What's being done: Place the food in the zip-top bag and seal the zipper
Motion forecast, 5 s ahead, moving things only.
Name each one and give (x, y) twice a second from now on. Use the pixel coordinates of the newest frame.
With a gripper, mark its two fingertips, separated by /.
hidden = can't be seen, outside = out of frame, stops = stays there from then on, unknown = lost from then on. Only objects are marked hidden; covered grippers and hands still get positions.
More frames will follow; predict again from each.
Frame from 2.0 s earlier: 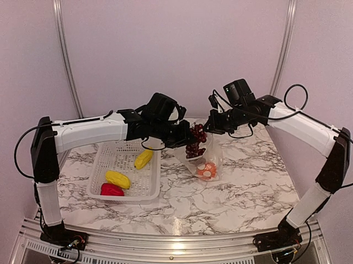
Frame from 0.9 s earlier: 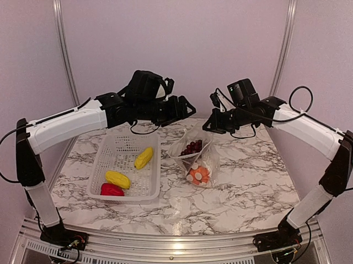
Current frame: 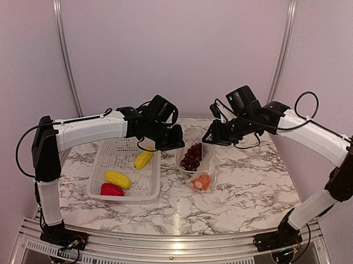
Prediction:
clear zip-top bag: (198, 164) (198, 159) (201, 152) (214, 152) (224, 165) (224, 167) (224, 168) (223, 169) (223, 169) (221, 168) (217, 165)
dark red grape bunch: (192, 157) (192, 154) (194, 149) (204, 153) (216, 169) (217, 169) (216, 169) (216, 169) (216, 169) (213, 168) (206, 166)
orange toy pumpkin: (201, 182) (198, 180) (203, 173) (224, 163) (239, 165) (239, 165) (239, 165) (238, 166) (238, 166) (236, 166) (233, 168)
pale toy cabbage: (206, 164) (206, 163) (208, 156) (218, 150) (223, 158) (223, 158) (223, 159) (222, 159) stops
yellow toy corn: (143, 158) (143, 158) (143, 158) (143, 158) (143, 158) (143, 158) (143, 158) (143, 158) (142, 157) (146, 147) (165, 133)
robot's left gripper: (182, 146)/(183, 145) (183, 137)/(183, 137) (183, 136)/(183, 136) (170, 124)/(185, 118) (141, 141)/(158, 138) (125, 149)/(142, 151) (133, 151)/(146, 155) (139, 152)/(150, 155) (139, 155)/(146, 157) (137, 140)/(143, 140) (161, 131)/(166, 128)
robot's right gripper: (203, 140)/(208, 141) (209, 145)/(215, 146) (212, 149)/(212, 149) (225, 121)/(225, 121) (228, 143)/(228, 143) (228, 152)/(228, 152) (226, 151)/(226, 151) (226, 156)/(226, 156) (225, 156)/(225, 156) (223, 155)/(223, 155) (208, 148)/(208, 148)

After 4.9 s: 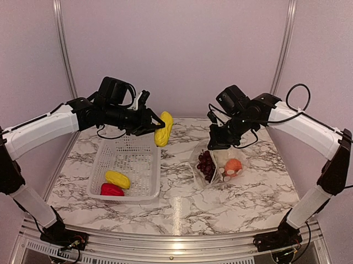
clear zip-top bag: (217, 164) (217, 170) (219, 171) (218, 173) (217, 171) (206, 172) (188, 178) (189, 180) (192, 173) (201, 162) (223, 154)
dark red grape bunch: (206, 166) (206, 168) (208, 170) (208, 171) (205, 167) (195, 170) (174, 176) (176, 179) (185, 182) (196, 176) (218, 166)
orange toy pumpkin: (233, 167) (232, 173) (233, 173) (232, 174) (230, 178) (217, 184) (193, 193) (195, 193) (201, 178) (198, 158) (224, 151)
pale toy cabbage: (220, 159) (220, 164) (221, 166) hidden hidden hidden hidden hidden (186, 168) (178, 170) (202, 158)
yellow toy corn: (163, 129) (179, 169) (206, 182) (213, 170) (218, 170) (209, 171) (189, 175) (191, 179) (194, 171) (193, 160) (218, 151)
robot's left gripper: (159, 129)/(164, 126) (175, 168)/(180, 165) (203, 183)/(209, 180) (210, 168)/(215, 164) (208, 168)/(219, 158) (198, 159)/(211, 148) (187, 174)/(203, 167) (202, 169)/(210, 167) (170, 152)/(186, 148) (109, 141)/(130, 140) (113, 160)/(133, 164)
robot's right gripper: (209, 148)/(209, 148) (214, 162)/(214, 162) (215, 163)/(215, 163) (214, 162)/(214, 162) (214, 162)/(214, 162) (212, 157)/(212, 157) (209, 161)/(209, 161) (209, 160)/(209, 160) (204, 148)/(204, 148) (211, 129)/(211, 129) (237, 137)/(237, 137)

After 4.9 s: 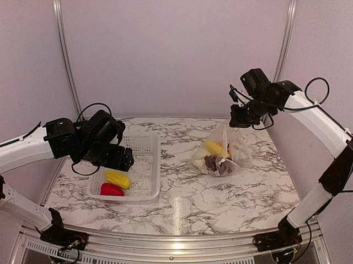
clear zip-top bag: (223, 152) (223, 160) (223, 167) (222, 168) (216, 159) (218, 157) (219, 159) (216, 161) stops
dark red grape bunch: (218, 164) (219, 169) (220, 174) (220, 175) (208, 167) (208, 159) (208, 156) (203, 157) stops
orange toy pumpkin: (223, 150) (226, 153) (228, 157) (228, 158) (225, 159) (232, 158) (234, 159) (230, 163) stops
pale toy cabbage: (201, 158) (203, 159) (205, 160) (205, 160) (208, 154) hidden hidden (222, 151) stops
yellow toy corn: (217, 150) (221, 155) (225, 161) (226, 162) (219, 158) (221, 156) (219, 159) (212, 163) stops
red bell pepper: (112, 191) (112, 191) (112, 191) (112, 191) (112, 191) (112, 191) (112, 191) (112, 191) (120, 191) (131, 191) (131, 191)
robot's left gripper: (113, 159)/(133, 162) (106, 167)/(126, 173) (107, 169)/(126, 174) (105, 168)/(124, 172) (107, 166)/(126, 170) (101, 168)/(120, 172) (99, 176)/(117, 179) (100, 183)/(119, 187) (106, 185)/(125, 192) (127, 173)/(146, 177) (116, 178)/(135, 178)
robot's right gripper: (230, 125)/(230, 125) (243, 159)/(251, 157) (228, 159)/(238, 152) (226, 150)/(233, 144) (220, 133)/(220, 133) (230, 124)/(230, 124) (208, 155)/(208, 155) (204, 146)/(204, 146) stops

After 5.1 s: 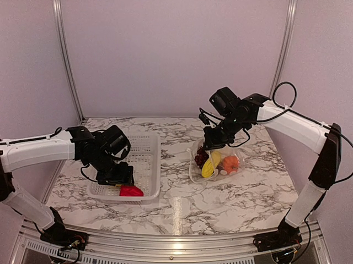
clear zip-top bag: (216, 162) (216, 162) (216, 162) (216, 163) (216, 164) (215, 165) (215, 166) (215, 167) (213, 169) (210, 172) (208, 172)
dark red grape bunch: (202, 157) (202, 157) (203, 157) (203, 157) (202, 158) (201, 159) (201, 160) (202, 162) (202, 166) (197, 172) (194, 170)
orange toy pumpkin: (231, 164) (231, 164) (231, 164) (231, 165) (231, 165) (231, 165) (231, 166) (230, 167) (227, 173) (222, 181) (218, 186)
pale toy cabbage: (222, 153) (222, 153) (222, 154) (222, 155) (222, 156) (221, 157) (221, 158) (221, 159) (219, 162) (218, 164) hidden
yellow toy corn: (211, 164) (211, 164) (211, 165) (211, 166) (210, 167) (210, 167) (210, 168) (210, 170) (209, 174) (206, 177) (203, 177)
yellow toy corn: (116, 178) (115, 175) (118, 168) (119, 166) (119, 166) (119, 166) hidden (118, 166) (119, 166) (119, 166) hidden
red bell pepper: (131, 191) (132, 189) (135, 178) (135, 175) (135, 174) (135, 174) (136, 174) (145, 166) (180, 151) (198, 157) (199, 162)
robot's left gripper: (115, 184)/(133, 184) (119, 187)/(134, 192) (129, 163)/(143, 173) (135, 160)/(147, 173) (124, 148)/(144, 151) (125, 170)/(142, 159) (125, 179)/(140, 166) (132, 167)/(145, 158) (172, 142)/(185, 139) (193, 155)/(207, 157) (195, 162)/(210, 164)
robot's right gripper: (205, 148)/(205, 148) (204, 149)/(204, 149) (208, 150)/(208, 150) (208, 153)/(208, 153) (207, 157)/(207, 157) (205, 156)/(205, 156) (207, 158)/(207, 158) (209, 157)/(209, 157) (210, 148)/(210, 148) (210, 147)/(210, 147) (206, 148)/(206, 148)

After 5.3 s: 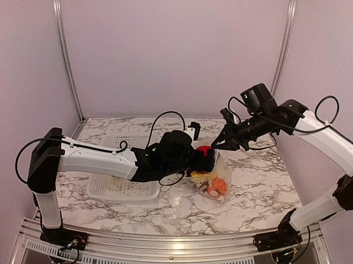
clear zip-top bag: (209, 174) (210, 174) (210, 175) (207, 173) (196, 159) (205, 166) (206, 165) (205, 163) (205, 162) stops
dark red grape bunch: (195, 168) (197, 171) (198, 173) (195, 169) (185, 157) (197, 160) (199, 159) (199, 157) (200, 156) (195, 155) (193, 157)
orange toy pumpkin: (217, 188) (221, 189) (223, 190) (215, 190) (189, 186) (212, 187) (218, 186) (216, 186) (213, 187) (205, 186) (208, 185)
yellow toy corn: (203, 175) (205, 180) (206, 183) (203, 181) (195, 169) (203, 174) stops
red bell pepper: (204, 159) (213, 163) (219, 165) (216, 166) (203, 162) (219, 165) (222, 166) (220, 166) (219, 167) (212, 166) (211, 164)
robot's left gripper: (197, 154)/(219, 156) (189, 142)/(212, 145) (177, 169)/(192, 171) (189, 177)/(189, 177) (191, 148)/(192, 148) (195, 151)/(197, 150) (187, 149)/(195, 149) (174, 154)/(185, 154) (186, 154)/(186, 154) (187, 148)/(187, 148) (174, 141)/(193, 139)
robot's right gripper: (212, 146)/(212, 146) (216, 145)/(216, 145) (214, 147)/(214, 147) (216, 148)/(216, 148) (226, 144)/(226, 144) (219, 150)/(224, 151) (215, 142)/(215, 142) (217, 139)/(217, 139) (217, 138)/(224, 139) (217, 136)/(220, 137) (223, 135)/(223, 135)

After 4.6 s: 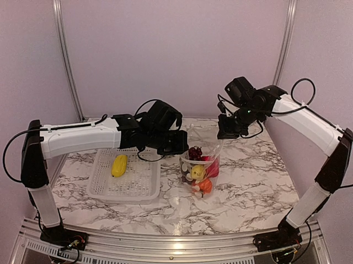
dark red grape bunch: (194, 155) (193, 158) (193, 159) (192, 159) (191, 160) (191, 161) (190, 162) (190, 162) (189, 162) (188, 163) (188, 165)
yellow toy corn: (119, 166) (119, 166) (119, 166) (119, 166) (119, 166) (119, 166) (119, 166) (120, 163) (133, 127) (166, 123) (188, 137)
robot's left gripper: (188, 148)/(188, 148) (166, 133)/(190, 132) (118, 125)/(143, 123) (112, 145)/(135, 148) (107, 154)/(125, 159) (109, 165)/(125, 171) (114, 164)/(127, 169) (115, 163)/(126, 168) (128, 128)/(140, 128) (163, 127)/(174, 123) (186, 145)/(195, 137)
robot's right gripper: (218, 137)/(219, 137) (223, 136)/(223, 136) (223, 137)/(223, 137) (221, 138)/(221, 138) (220, 140)/(220, 140) (220, 143)/(220, 143) (220, 142)/(220, 142) (220, 142)/(220, 142) (219, 143)/(219, 143) (215, 142)/(215, 142) (214, 142)/(214, 142)

